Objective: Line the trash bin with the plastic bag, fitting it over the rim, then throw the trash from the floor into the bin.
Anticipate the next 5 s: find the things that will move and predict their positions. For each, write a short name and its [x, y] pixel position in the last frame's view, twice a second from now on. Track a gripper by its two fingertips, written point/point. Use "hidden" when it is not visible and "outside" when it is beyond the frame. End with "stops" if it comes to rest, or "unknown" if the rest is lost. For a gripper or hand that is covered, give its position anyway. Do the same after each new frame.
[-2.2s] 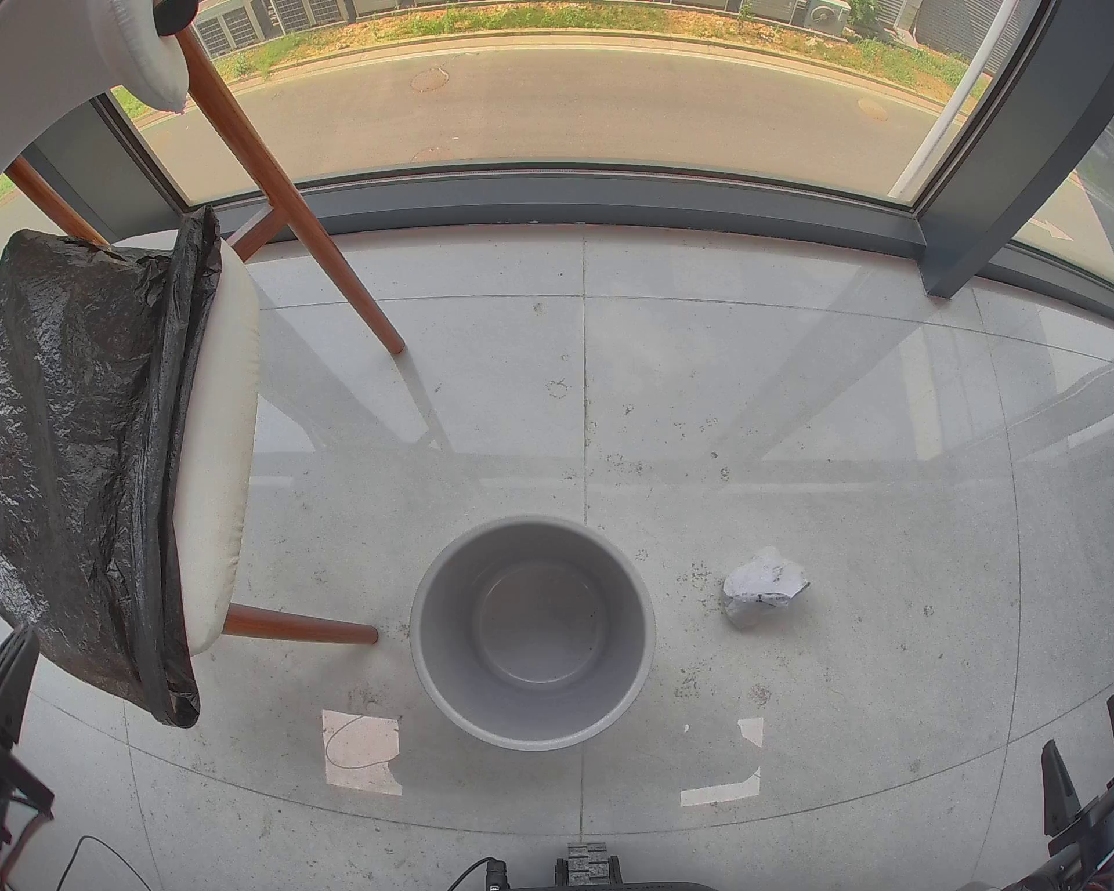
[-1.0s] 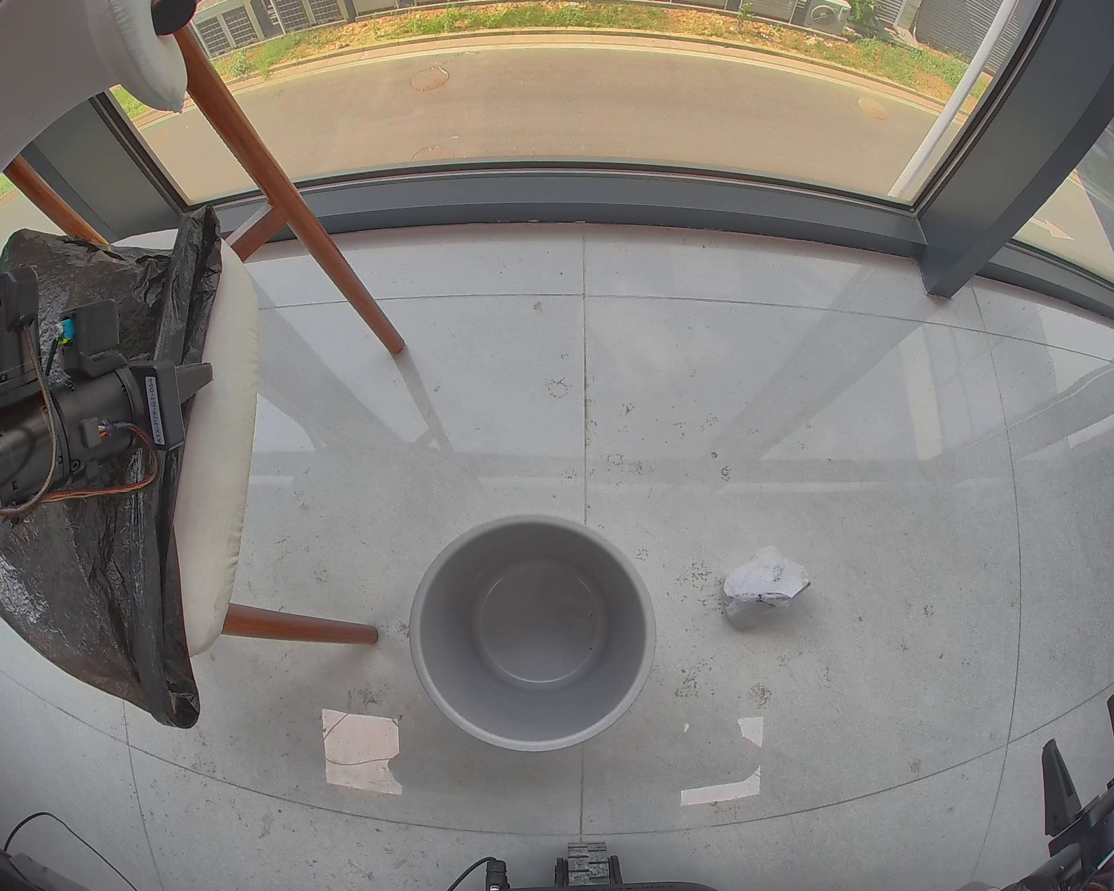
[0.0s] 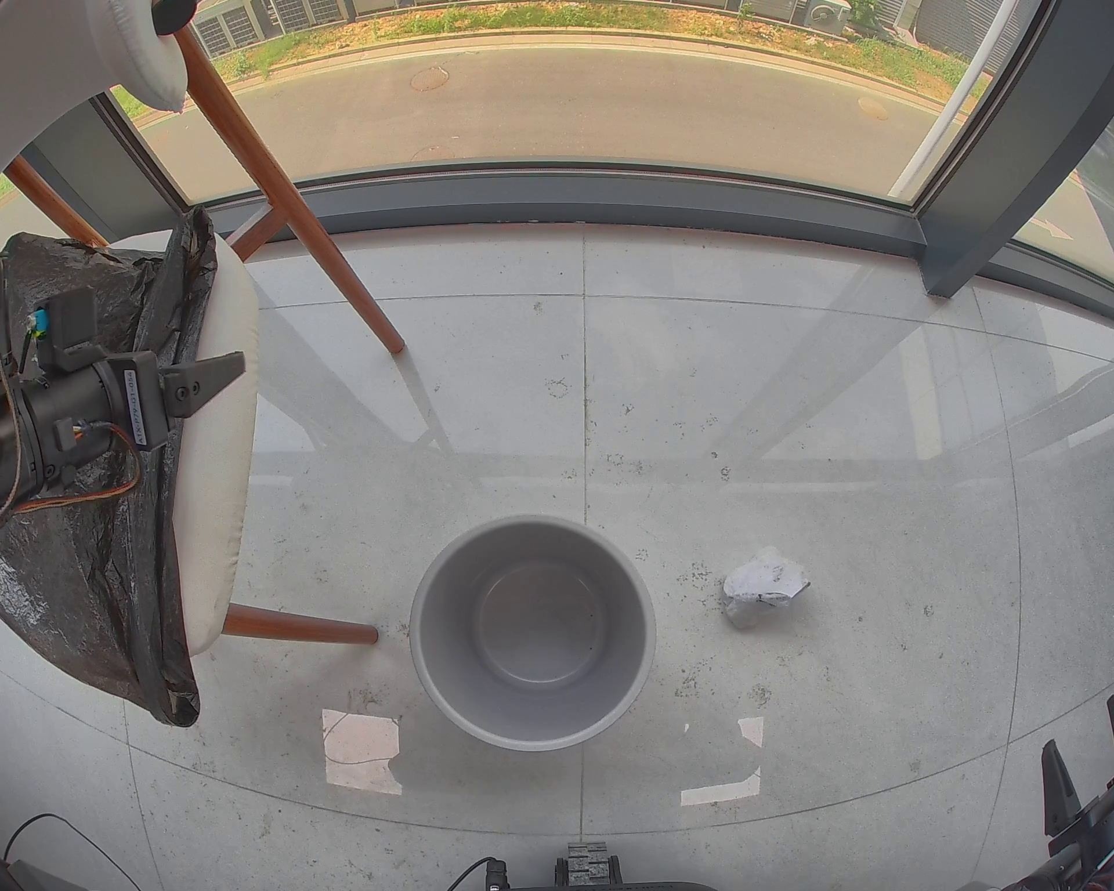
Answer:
black plastic bag: [101, 456] [101, 456] [101, 456] [102, 467] [108, 487] [145, 495] [270, 501] [441, 509] [576, 530] [563, 578] [545, 588]
robot's left gripper: [156, 366]/[242, 364] [120, 374]/[205, 367] [136, 381]/[215, 377] [162, 409]/[168, 409] [174, 433]/[178, 433] [189, 411]/[190, 410] [267, 517]/[263, 520] [395, 627]/[384, 635] [571, 623]/[573, 630] [561, 600]/[565, 606] [547, 616]/[551, 621]
robot's right gripper: [1050, 742]/[1109, 703] [1050, 742]/[1109, 703] [1050, 742]/[1109, 703] [1050, 742]/[1109, 703] [1050, 742]/[1109, 703] [1050, 742]/[1109, 703] [1050, 742]/[1109, 703] [1050, 742]/[1109, 703] [1050, 742]/[1109, 703] [1055, 739]/outside [1066, 663]/[1110, 621]

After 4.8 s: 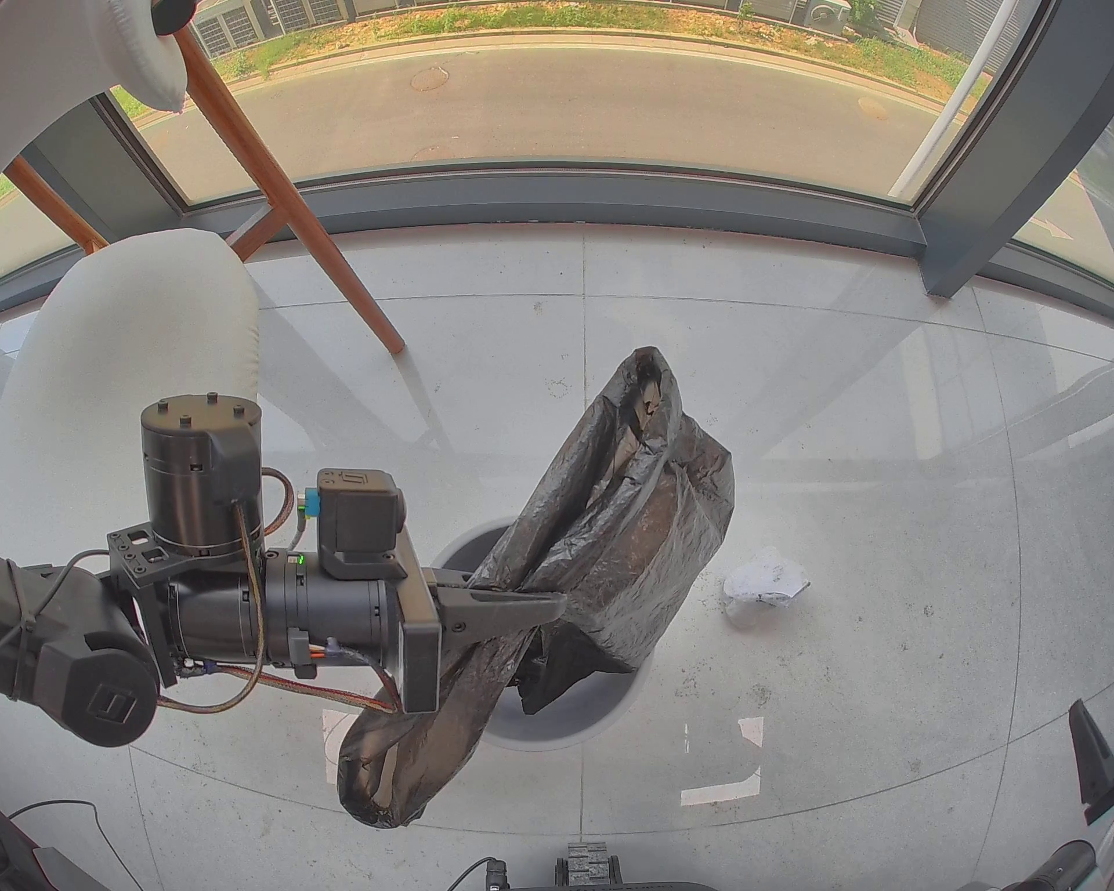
black plastic bag: [550, 583] [538, 595] [529, 592] [520, 588] [482, 611] [475, 624] [489, 632] [494, 636] [498, 640] [503, 644] [526, 647]
robot's left gripper: [557, 596]/[561, 601] [530, 622]/[534, 627] [511, 604]/[516, 609] [514, 620]/[518, 625] [483, 613]/[488, 617] [477, 613]/[482, 617] [483, 644]/[488, 648] [509, 668]/[514, 673] [512, 672]/[517, 676] [515, 661]/[520, 666] [542, 671]/[546, 676]
robot's right gripper: [1075, 705]/outside [998, 586]/[1044, 564] [835, 502]/[841, 502] [679, 456]/[682, 456] [550, 586]/[553, 586] [544, 625]/[547, 624] [705, 494]/[708, 495] [622, 548]/[705, 567] [556, 581]/[651, 596] [539, 585]/[629, 600] [594, 581]/[599, 582]

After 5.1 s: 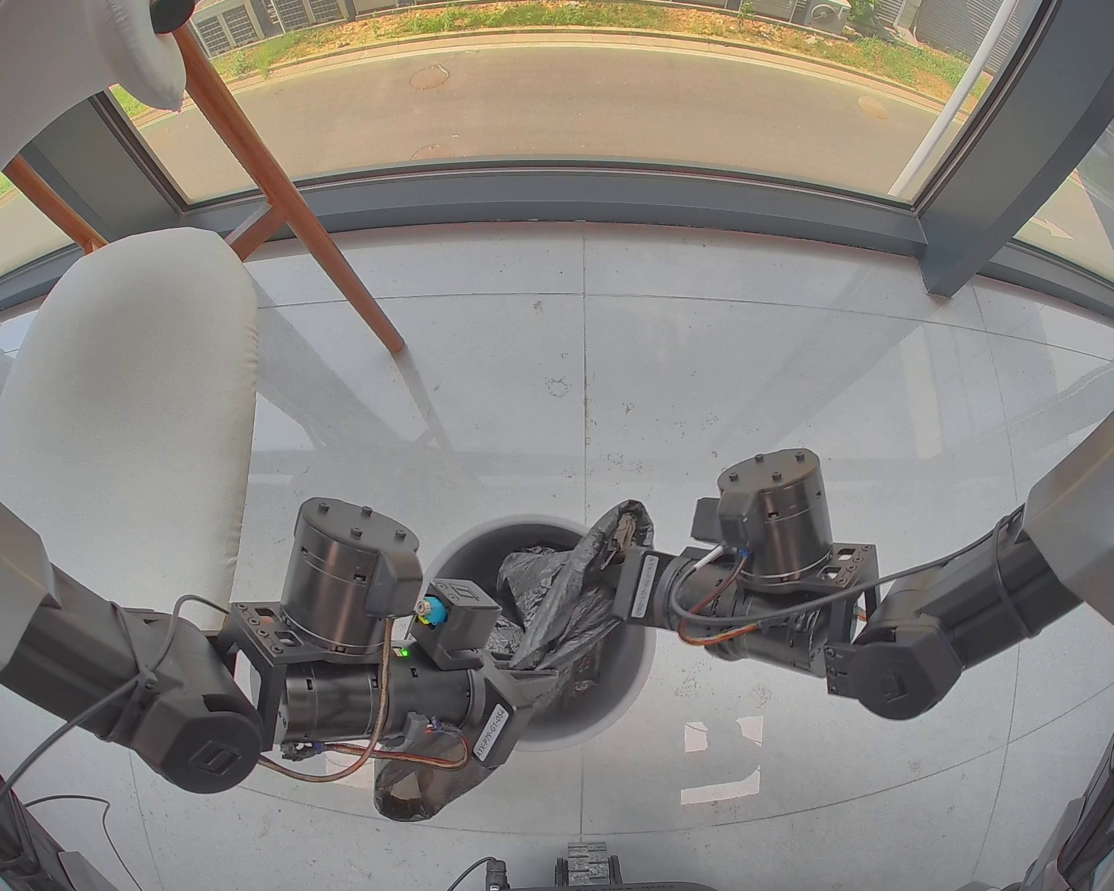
black plastic bag: [529, 647] [548, 644] [549, 643] [555, 643] [560, 651] [560, 654] [557, 643] [544, 625] [534, 611] stops
robot's left gripper: [545, 672]/[551, 677] [516, 646]/[601, 710] [524, 668]/[588, 715] [537, 682]/[540, 684] [535, 622]/[538, 623] [517, 588]/[521, 589] [515, 590]/[519, 591] [477, 511]/[481, 512] [445, 469]/[448, 470] [400, 486]/[486, 517] [412, 579]/[496, 625]
robot's right gripper: [604, 575]/[609, 576] [630, 556]/[634, 558] [627, 553]/[631, 554] [642, 555]/[646, 556] [681, 581]/[685, 581] [720, 636]/[723, 634] [672, 600]/[710, 577] [676, 598]/[741, 570] [744, 551]/[802, 525] [780, 540]/[834, 517] [793, 537]/[847, 516]

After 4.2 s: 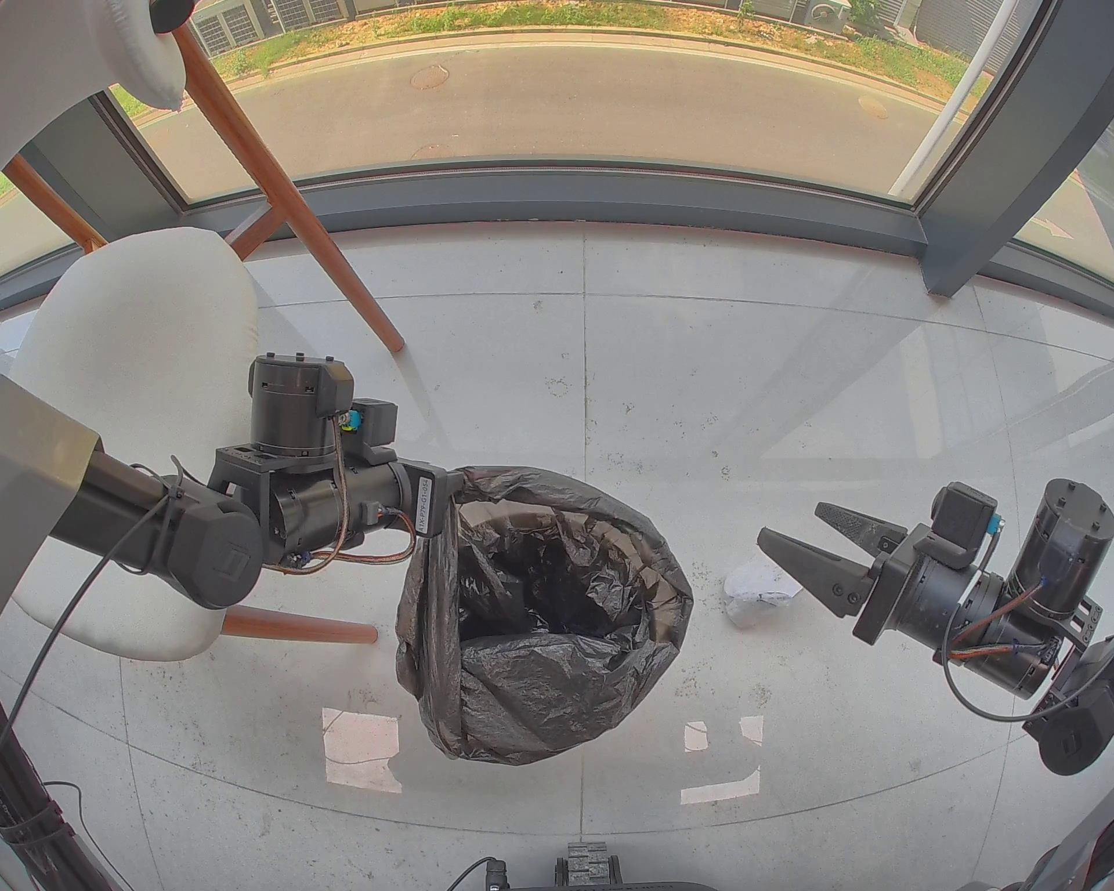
robot's left gripper: [428, 470]/[457, 478] [410, 552]/[495, 596] [415, 573]/[499, 617] [435, 587]/[438, 589] [392, 592]/[396, 594] [359, 599]/[381, 611] [371, 616]/[453, 679] [386, 593]/[466, 702] [246, 537]/[330, 638] [226, 497]/[311, 578] [237, 515]/[323, 581]
robot's right gripper: [763, 537]/[819, 514] [789, 541]/[842, 518] [794, 535]/[847, 514] [794, 536]/[847, 514] [794, 535]/[847, 513] [797, 533]/[851, 513] [828, 569]/[879, 545] [949, 576]/[991, 562] [995, 610]/[1040, 601] [914, 548]/[969, 555] [816, 528]/[864, 560]

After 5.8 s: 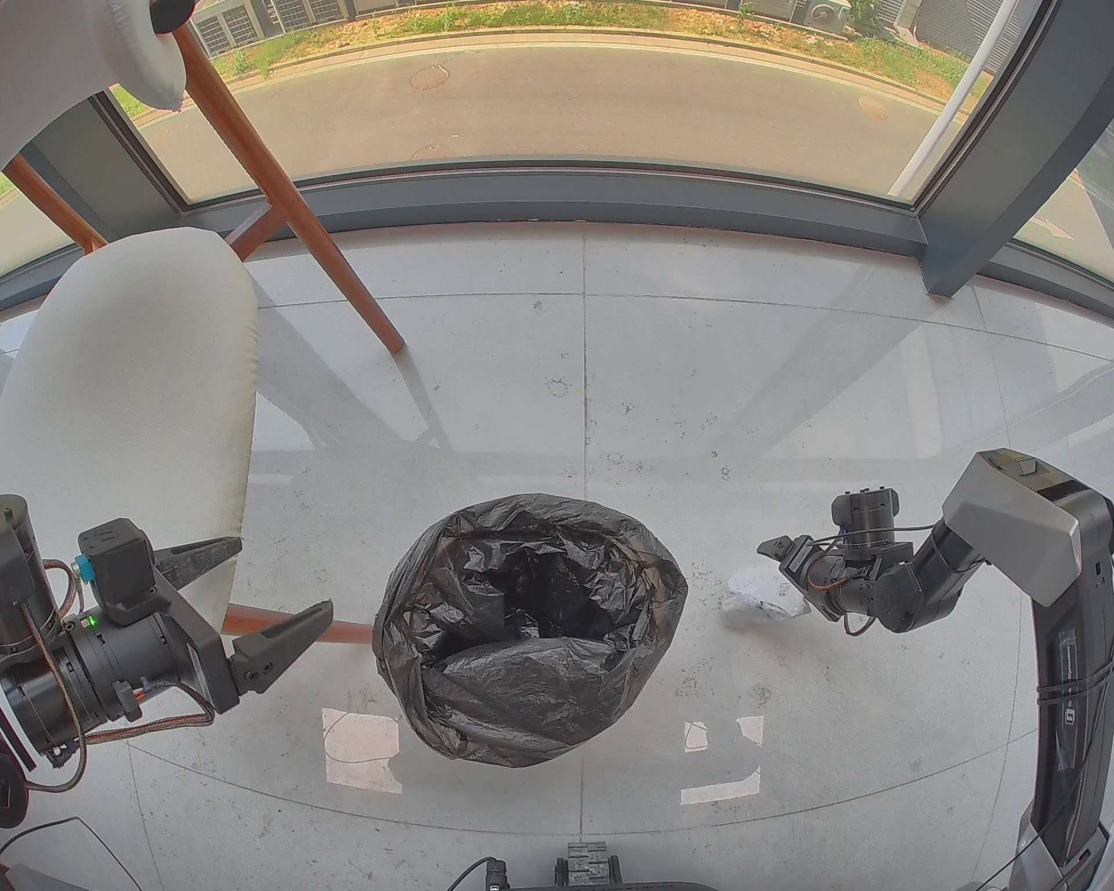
crumpled white paper: [768, 588] [766, 586] [766, 586] [765, 586] [762, 582] [748, 562] [684, 561] [620, 560] [558, 576] [516, 644] [532, 644]
robot's left gripper: [242, 548]/[328, 608] [240, 549]/[327, 608] [240, 568]/[327, 629] [241, 577]/[327, 638] [238, 579]/[324, 640] [230, 570]/[315, 628] [166, 542]/[247, 589] [61, 616]/[137, 651] [94, 756]/[179, 809] [57, 750]/[142, 791] [56, 750]/[140, 790]
robot's right gripper: [761, 551]/[806, 596] [779, 560]/[827, 601] [770, 559]/[814, 606] [751, 563]/[798, 608] [766, 584]/[781, 598] [788, 541]/[792, 545] [790, 414]/[795, 420] [700, 475]/[707, 479] [582, 544]/[590, 545] [524, 620]/[532, 618] [524, 615]/[614, 606]

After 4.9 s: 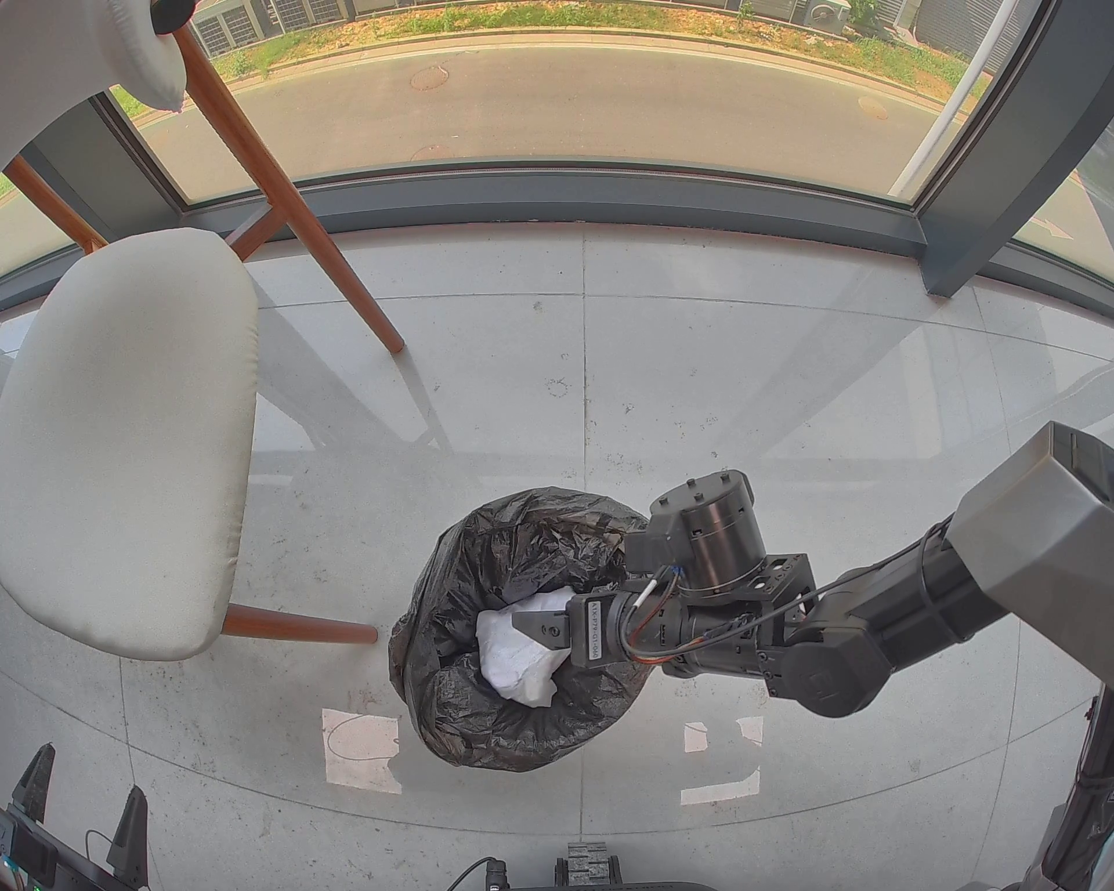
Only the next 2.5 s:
crumpled white paper: [531, 646] [535, 637] [539, 628] [543, 620] [545, 614] [548, 608]
robot's left gripper: [57, 750]/[141, 791] [56, 750]/[140, 790] [57, 751]/[139, 789] [56, 751]/[139, 789] [58, 750]/[142, 791] [71, 751]/[159, 810]
robot's right gripper: [513, 621]/[597, 612] [631, 529]/[720, 534] [988, 455]/[1041, 490] [1066, 654]/outside [1046, 744]/[1106, 704] [1049, 744]/[1108, 704]

